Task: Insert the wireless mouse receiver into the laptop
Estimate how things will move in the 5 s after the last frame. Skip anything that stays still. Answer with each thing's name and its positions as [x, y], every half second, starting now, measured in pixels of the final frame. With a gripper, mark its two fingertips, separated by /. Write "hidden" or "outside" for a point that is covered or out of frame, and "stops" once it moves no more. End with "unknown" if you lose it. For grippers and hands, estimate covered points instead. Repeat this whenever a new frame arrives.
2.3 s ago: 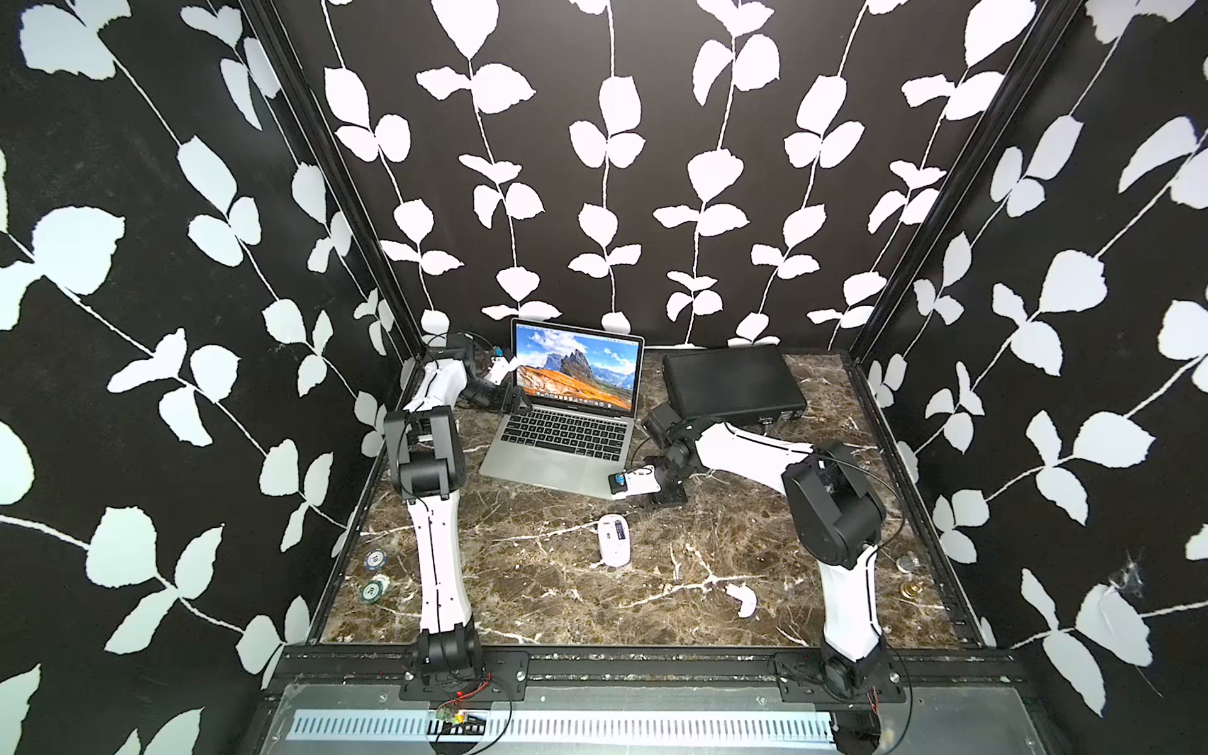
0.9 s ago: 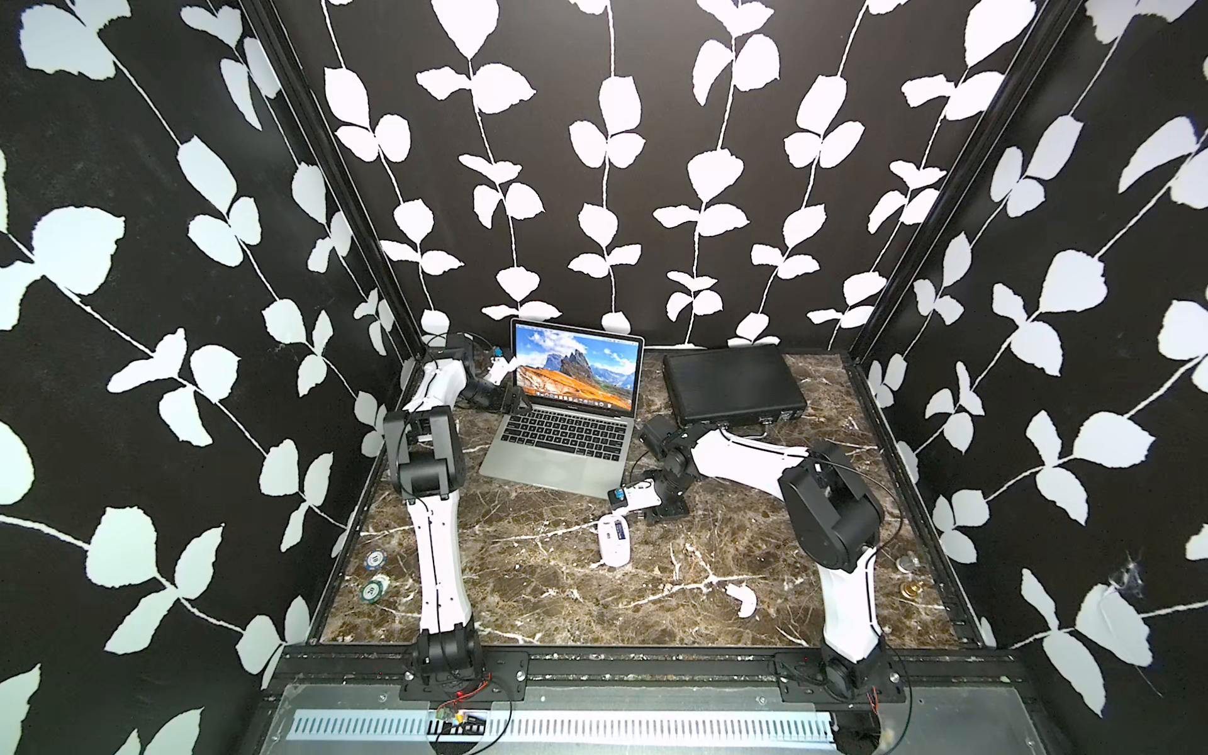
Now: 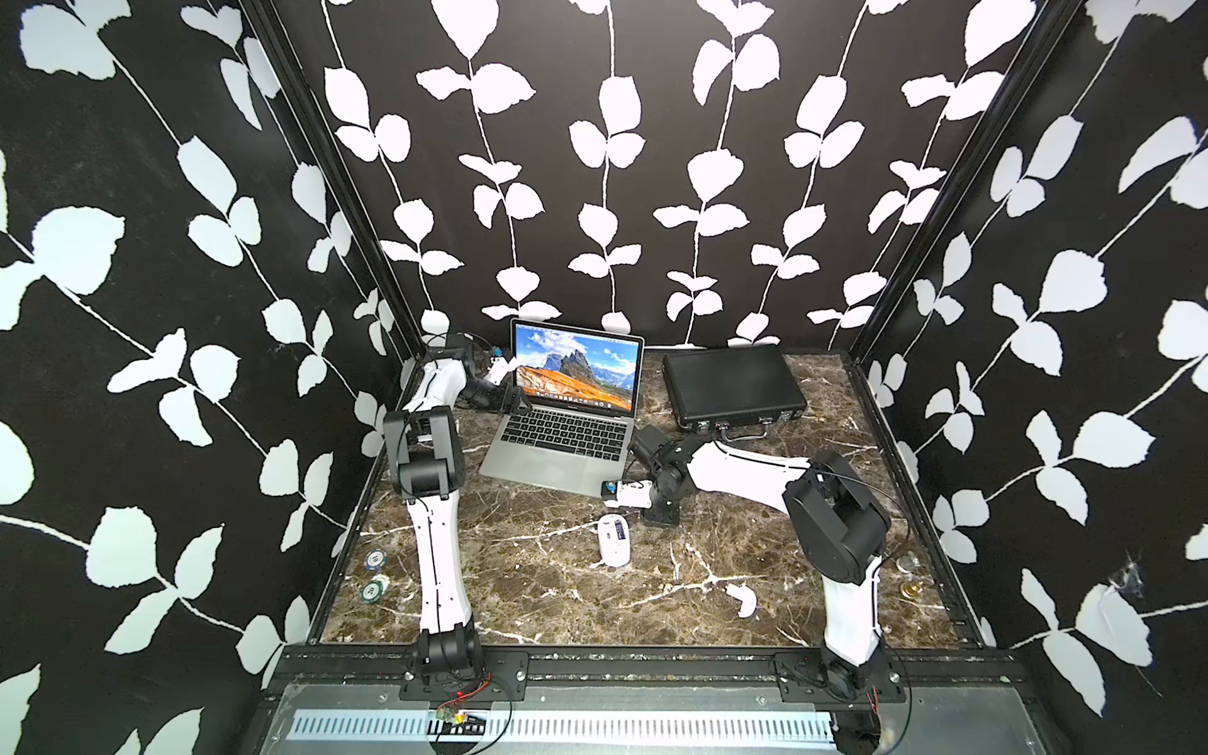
right gripper: [642, 521]/[649, 525] [641, 522]/[649, 526] [640, 524]/[648, 527] [640, 524]/[648, 528] [641, 520]/[648, 524] [641, 516]/[649, 521] [646, 488]/[654, 494] [651, 498]/[659, 502] stops

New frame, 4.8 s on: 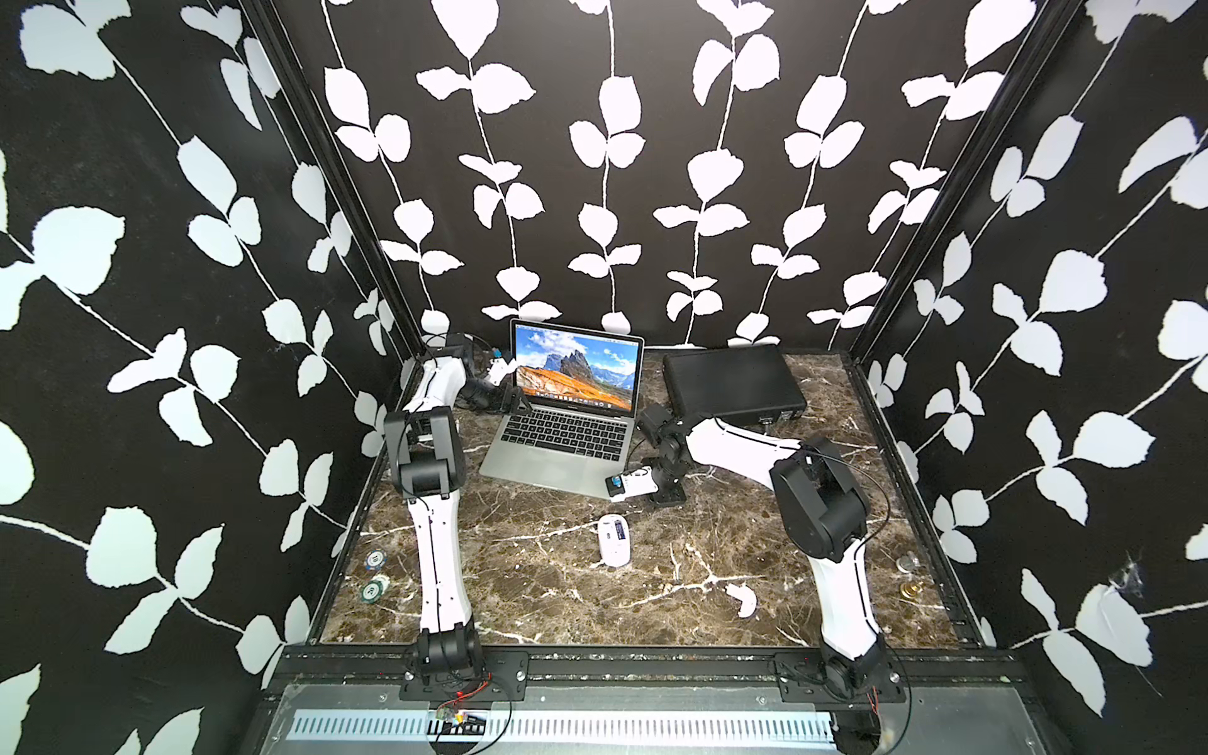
right gripper: [647, 506]/[655, 510] [646, 506]/[653, 510] [644, 506]/[651, 510] [644, 486]/[651, 489] [647, 470]/[655, 473] [656, 459]/[664, 462] [663, 452]/[670, 455] [666, 447]/[674, 448] stops

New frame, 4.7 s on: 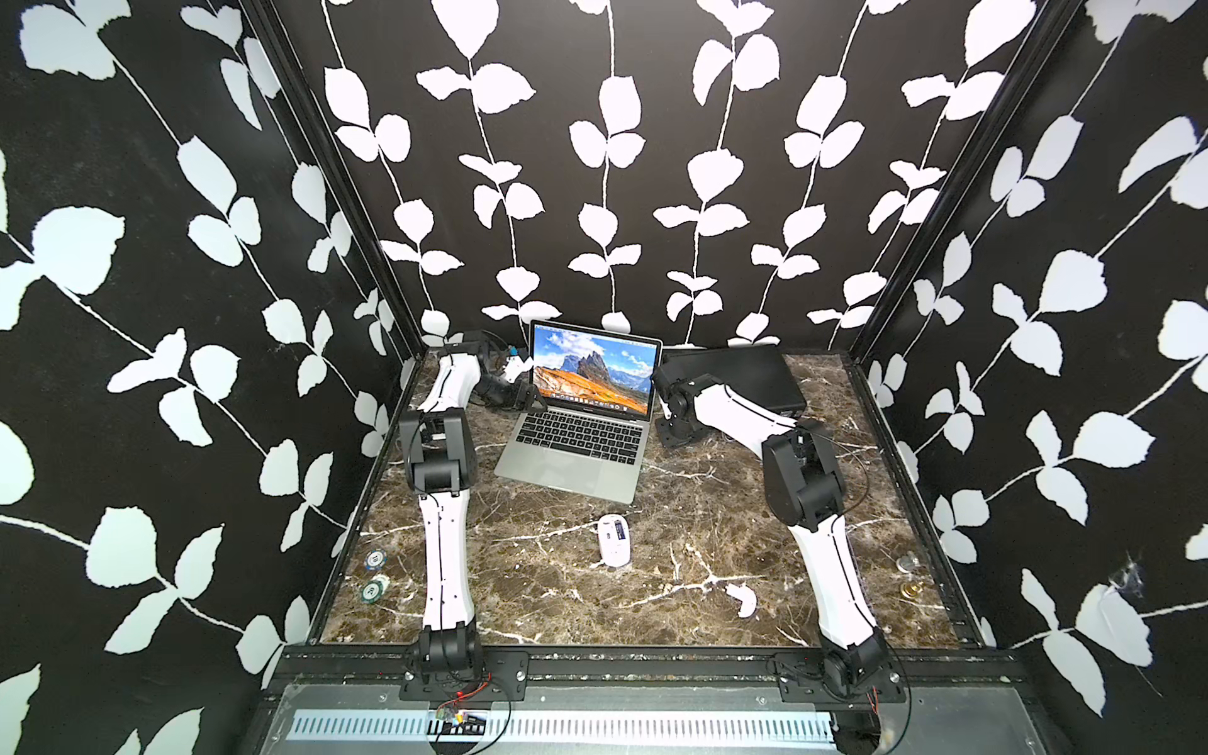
left gripper: [528, 410]/[536, 400] [528, 410]/[536, 400] [528, 410]/[536, 400] [528, 410]/[536, 400] [528, 409]/[536, 400] [528, 408]/[536, 399] [528, 407]/[536, 398] [528, 406]/[536, 397] [530, 401]/[537, 392] [532, 393]/[539, 385] [534, 385]/[542, 377]
right gripper: [664, 447]/[672, 447] [662, 444]/[670, 444] [662, 444]/[670, 444] [662, 444]/[670, 444] [664, 442]/[671, 442] [665, 441]/[673, 441] [666, 439]/[673, 439] [665, 437]/[672, 437] [665, 448]/[672, 448] [666, 469]/[673, 467] [666, 489]/[674, 487]

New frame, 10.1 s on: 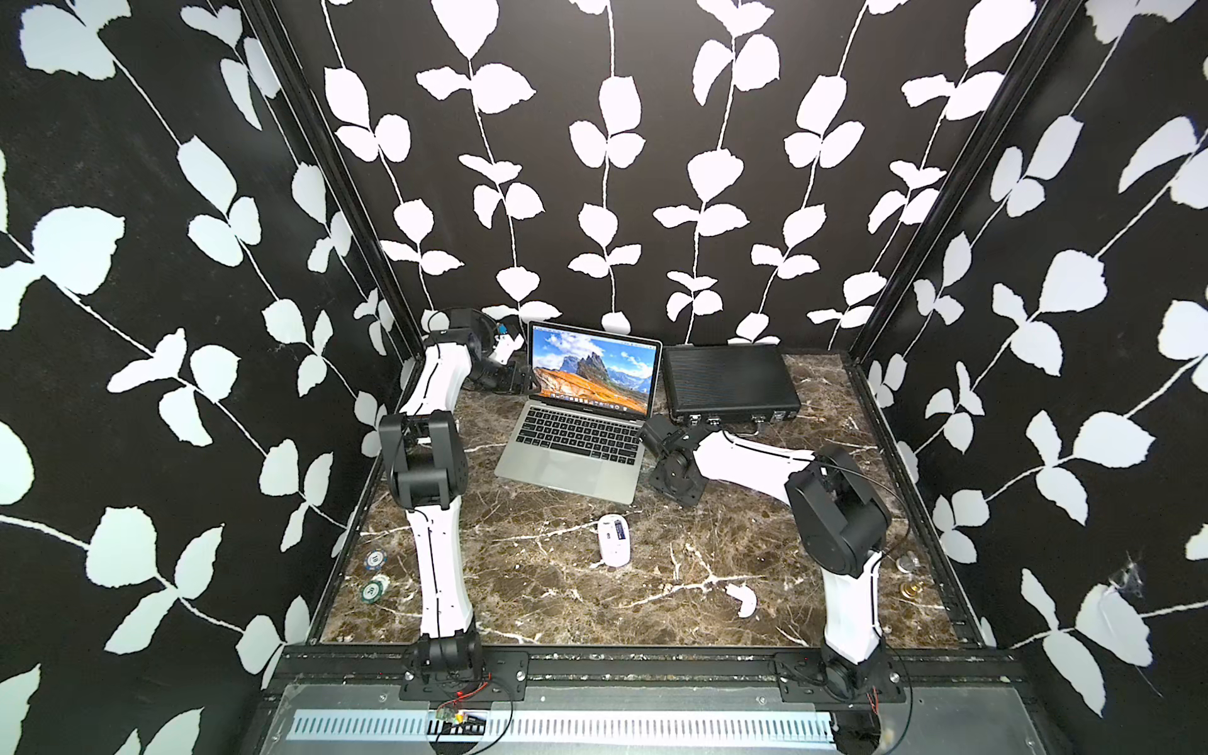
right gripper: [644, 481]/[649, 487] [644, 481]/[649, 487] [646, 481]/[651, 487] [649, 481]/[654, 487] [652, 483]/[658, 488] [657, 480]/[663, 485] [663, 467]/[671, 470] [663, 457]/[671, 459] stops

